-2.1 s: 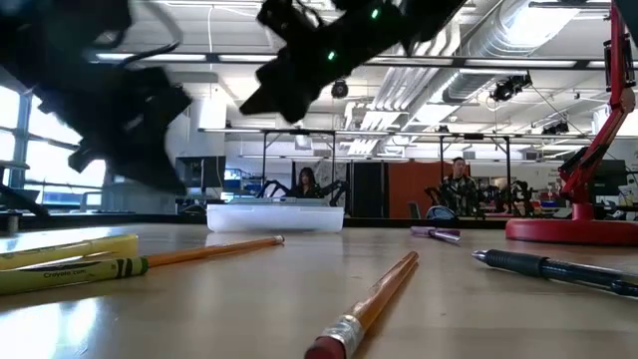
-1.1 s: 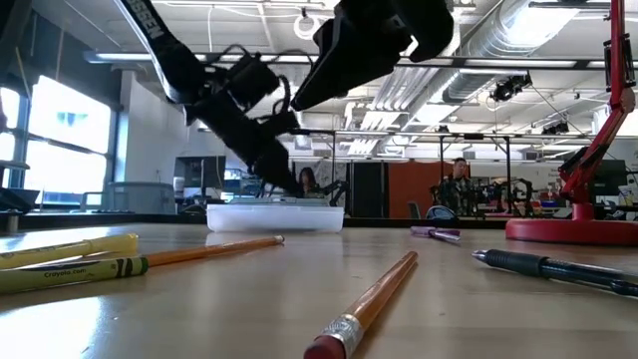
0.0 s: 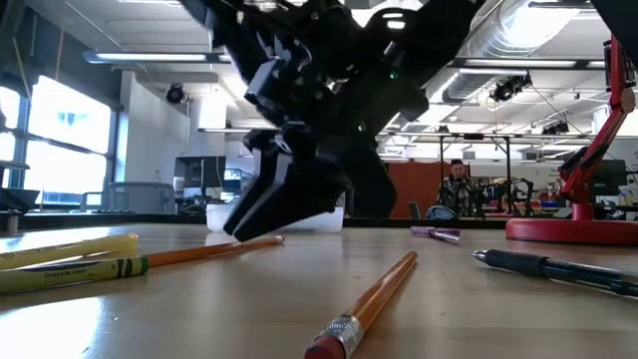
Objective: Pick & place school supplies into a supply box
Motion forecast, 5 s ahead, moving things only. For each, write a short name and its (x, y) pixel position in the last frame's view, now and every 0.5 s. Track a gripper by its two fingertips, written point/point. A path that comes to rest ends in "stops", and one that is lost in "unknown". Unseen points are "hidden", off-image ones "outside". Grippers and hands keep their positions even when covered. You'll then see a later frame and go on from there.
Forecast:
orange pencil: (204, 252) (205, 251) (220, 217) (263, 158) (269, 197) hidden hidden hidden hidden hidden hidden
robot's left gripper: (300, 141)/(301, 141) outside outside (151, 33)/(151, 30) (155, 30)/(155, 27) (154, 30)/(154, 27) (148, 33)/(148, 30) (61, 129)/(62, 125) (130, 159)/(131, 157) (139, 187)/(140, 185) (151, 182)/(152, 181)
robot's right gripper: (238, 238)/(231, 231) (244, 281)/(236, 275) (235, 192)/(235, 191) (281, 175)/(281, 174) (274, 192)/(274, 191) (269, 188)/(270, 185) (238, 152)/(239, 150) (249, 150)/(249, 148) (278, 147)/(277, 145) (409, 155)/(409, 155) (431, 151)/(431, 151)

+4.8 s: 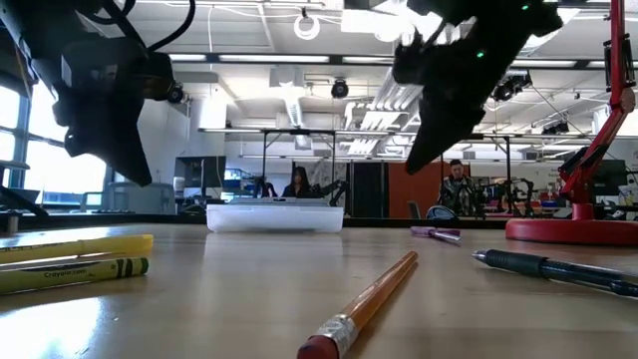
black pen: (560, 271) (560, 271) (560, 271) (560, 271) (557, 270) (539, 261) (422, 210) (285, 174) hidden hidden hidden
robot's left gripper: (146, 184)/(147, 182) (155, 181)/(156, 179) (170, 171)/(171, 169) (167, 172)/(169, 170) (167, 172)/(168, 170) (162, 175)/(164, 173) (163, 173)/(164, 171) (164, 172)/(166, 170) (166, 172)/(167, 169) (172, 168)/(173, 166) (174, 166)/(176, 164)
robot's right gripper: (409, 170)/(409, 170) (464, 122)/(459, 126) (510, 147)/(502, 165) (501, 203)/(502, 216) (517, 261)/(515, 267) (487, 281)/(486, 281) (378, 167)/(378, 166) (267, 168)/(267, 168) (280, 200)/(281, 197) (304, 147)/(303, 142) outside/(588, 87)

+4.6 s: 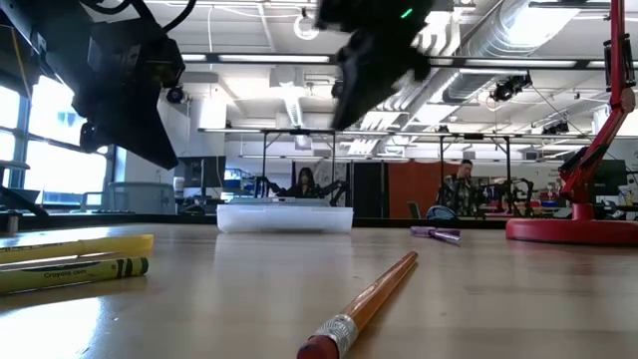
robot's right gripper: (337, 131)/(334, 129) outside outside outside outside (443, 186)/(442, 185) (283, 151)/(283, 151) (275, 200)/(275, 199) (283, 198)/(284, 193) (332, 116)/(317, 118) (409, 201)/(390, 196)

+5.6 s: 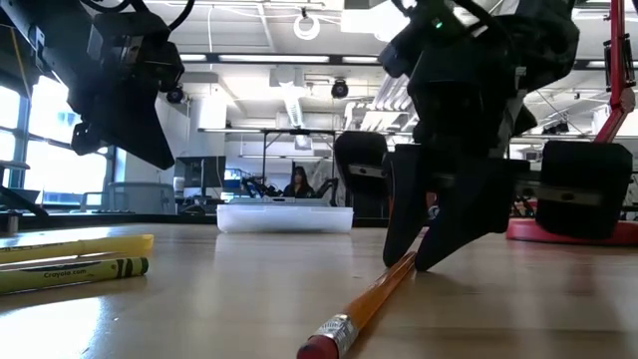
orange pencil with red eraser: (361, 309) (269, 293) (263, 135) (275, 203) hidden hidden hidden hidden hidden hidden hidden
robot's left gripper: (168, 168)/(169, 165) (168, 168)/(169, 165) (168, 167)/(170, 165) (172, 166)/(174, 164) (154, 171)/(156, 168) (108, 172)/(110, 168) (36, 183)/(38, 179) (77, 197)/(79, 194) (95, 192)/(97, 190) stops
robot's right gripper: (423, 290)/(404, 284) (394, 257)/(391, 256) (286, 145)/(286, 145) (308, 216)/(308, 216) (303, 208)/(303, 206) (272, 191)/(272, 187) (219, 151)/(218, 150) (388, 179)/(387, 176) (476, 195)/(475, 194) (476, 223)/(470, 219) (459, 234)/(451, 228)

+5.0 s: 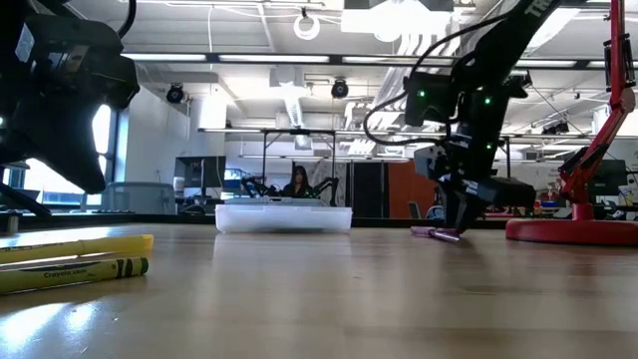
purple scissors: (436, 234) (437, 234) (395, 188) (286, 117) (290, 191) (288, 193) (290, 201) hidden hidden hidden hidden
robot's left gripper: (97, 191)/(99, 189) (102, 190)/(104, 187) (104, 189)/(106, 186) (108, 187)/(110, 185) (108, 187)/(110, 185) (109, 187)/(112, 185) (109, 187)/(111, 185) (105, 188)/(107, 185) (51, 199)/(52, 196) (42, 200)/(43, 198) (49, 199)/(50, 196)
robot's right gripper: (459, 234)/(451, 228) (460, 248)/(457, 246) (422, 188)/(422, 188) (307, 128)/(307, 128) (323, 196)/(323, 196) (335, 201)/(335, 201) (317, 206)/(318, 205) (317, 197)/(318, 193) (252, 136)/(250, 139) (149, 96)/(143, 102) (83, 284)/(85, 272)

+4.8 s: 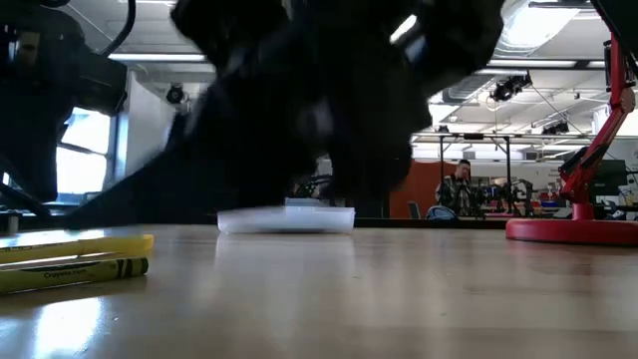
green crayon: (70, 274) (72, 270) (173, 208) (265, 169) hidden hidden hidden hidden hidden hidden hidden
robot's left gripper: (47, 200)/(48, 197) (49, 199)/(50, 196) (59, 197)/(60, 195) (81, 195)/(82, 192) (82, 194)/(83, 191) (93, 177)/(95, 173) (46, 166)/(48, 161) outside outside outside outside
robot's right gripper: (71, 215)/(72, 212) (114, 295)/(113, 285) (155, 216)/(155, 216) (272, 165)/(272, 165) (283, 200)/(284, 199) (259, 196)/(260, 195) (166, 153)/(162, 150) (161, 185)/(161, 180) (166, 187)/(166, 182) (172, 199)/(171, 194) (177, 206)/(176, 201)

